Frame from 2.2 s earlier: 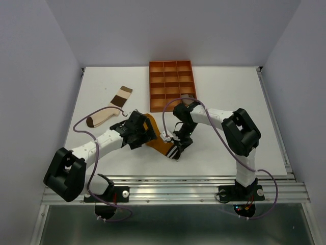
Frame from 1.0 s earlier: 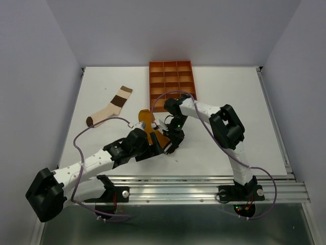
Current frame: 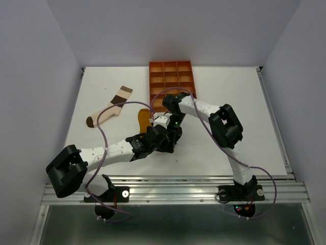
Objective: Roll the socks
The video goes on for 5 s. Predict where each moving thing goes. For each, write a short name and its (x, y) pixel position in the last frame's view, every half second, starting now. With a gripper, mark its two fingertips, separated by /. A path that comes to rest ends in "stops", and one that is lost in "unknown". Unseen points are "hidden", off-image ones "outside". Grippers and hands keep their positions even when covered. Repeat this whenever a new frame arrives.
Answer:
robot's left gripper: (159, 142)/(174, 145) (163, 145)/(175, 149) (164, 144)/(174, 148) (165, 145)/(169, 147) (168, 145)/(168, 145) (171, 148)/(171, 148) (166, 148)/(166, 148) (161, 143)/(161, 143) (156, 147)/(156, 147) (155, 144)/(155, 144) (157, 143)/(157, 143)
robot's right gripper: (172, 145)/(172, 144) (172, 145)/(172, 145) (173, 146)/(173, 145) (173, 146)/(173, 146) (175, 146)/(175, 142) (169, 133)/(171, 125) (164, 104)/(171, 96) (168, 116)/(177, 111) (168, 125)/(174, 121) (161, 136)/(164, 131) (163, 137)/(169, 135)

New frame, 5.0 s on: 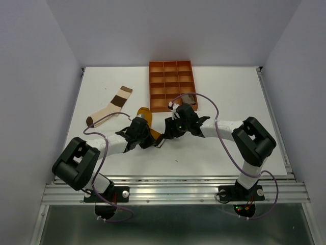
mustard socks with striped cuff: (149, 130) (149, 130) (149, 130) (154, 133) (160, 139) (164, 143) stops
robot's left gripper: (157, 143)/(157, 143) (157, 143)/(157, 143) (158, 143)/(158, 143) (153, 147)/(156, 146) (165, 157)/(168, 157) (174, 162)/(178, 163) (178, 158)/(188, 165) (182, 160)/(191, 166) (180, 160)/(188, 165) (179, 160)/(187, 165) (182, 163)/(182, 163)
robot's right gripper: (163, 137)/(169, 135) (163, 137)/(169, 136) (162, 138)/(164, 137) (169, 140)/(169, 140) (183, 150)/(183, 150) (186, 152)/(186, 152) (184, 153)/(184, 153) (184, 153)/(184, 153) (184, 155)/(184, 155) stops

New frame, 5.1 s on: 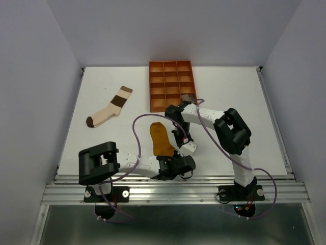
mustard socks with striped cuff: (164, 144) (163, 144) (161, 144) (162, 144) (161, 144) (159, 143) (158, 142) (158, 142) (157, 142) stops
robot's left gripper: (182, 163)/(182, 163) (180, 159)/(180, 159) (176, 159)/(176, 159) (175, 159)/(175, 159) (171, 159)/(171, 159) (167, 158)/(167, 158) (167, 158)/(167, 158) (166, 158)/(166, 158) (164, 158)/(164, 158) stops
robot's right gripper: (183, 156)/(183, 156) (173, 146)/(181, 145) (179, 141)/(187, 142) (181, 146)/(189, 148) (174, 148)/(180, 149) (172, 151)/(179, 152) (168, 152)/(175, 153) (168, 152)/(175, 153) (168, 152)/(175, 153) (166, 153)/(171, 154) (167, 152)/(167, 153)

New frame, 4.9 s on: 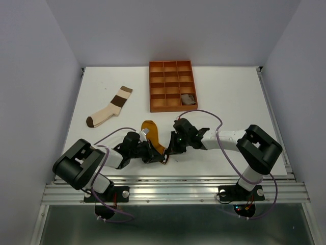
mustard socks with striped cuff: (154, 142) (163, 145) (174, 148) (180, 149) (180, 149) (179, 149) (177, 147) (172, 143) (167, 137) (165, 135) (166, 134)
robot's left gripper: (164, 158)/(164, 158) (155, 148)/(162, 146) (152, 148)/(160, 147) (163, 156)/(171, 159) (170, 160)/(178, 163) (178, 165)/(186, 168) (172, 163)/(182, 165) (171, 160)/(181, 162) (171, 153)/(181, 156) (160, 153)/(168, 156) (161, 153)/(166, 155)
robot's right gripper: (166, 153)/(166, 153) (175, 154)/(176, 154) (192, 157)/(193, 157) (197, 156)/(197, 156) (193, 157)/(194, 157) (191, 158)/(193, 158) (187, 158)/(191, 158) (178, 155)/(181, 155) (168, 149)/(172, 151) stops

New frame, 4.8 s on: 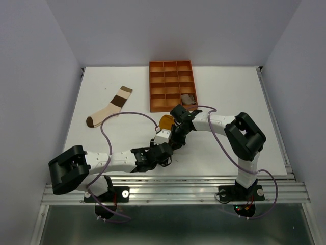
mustard socks with striped cuff: (165, 134) (167, 133) (168, 133) (170, 134) (170, 141) (169, 146) (168, 150) stops
robot's left gripper: (159, 153)/(167, 155) (165, 153)/(165, 153) (168, 149)/(168, 149) (169, 152)/(169, 152) (167, 158)/(167, 158) (168, 164)/(168, 164) (167, 167)/(167, 167) (168, 166)/(168, 166) (167, 168)/(168, 166) (153, 154)/(166, 146) (143, 159)/(156, 150)
robot's right gripper: (167, 148)/(170, 150) (167, 147)/(170, 149) (179, 124)/(187, 128) (185, 87)/(202, 84) (183, 122)/(184, 103) (185, 152)/(178, 137) (179, 165)/(171, 154) (176, 167)/(170, 158) (173, 164)/(171, 161) stops

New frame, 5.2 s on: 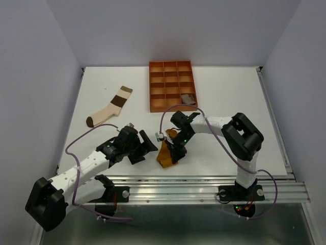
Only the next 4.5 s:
mustard socks with striped cuff: (168, 150) (169, 150) (170, 150) (172, 148) (174, 148) (176, 148) stops
robot's left gripper: (145, 158)/(157, 149) (154, 164)/(167, 161) (161, 161)/(167, 160) (166, 159)/(166, 159) (167, 160)/(167, 160) (167, 161)/(167, 161) (171, 160)/(171, 160) stops
robot's right gripper: (173, 163)/(172, 161) (173, 162)/(172, 161) (173, 162)/(172, 161) (175, 164)/(174, 159) (174, 152)/(174, 144) (179, 152)/(177, 140) (177, 161)/(173, 149) (179, 162)/(175, 151) (179, 167)/(174, 157) (179, 168)/(175, 159)

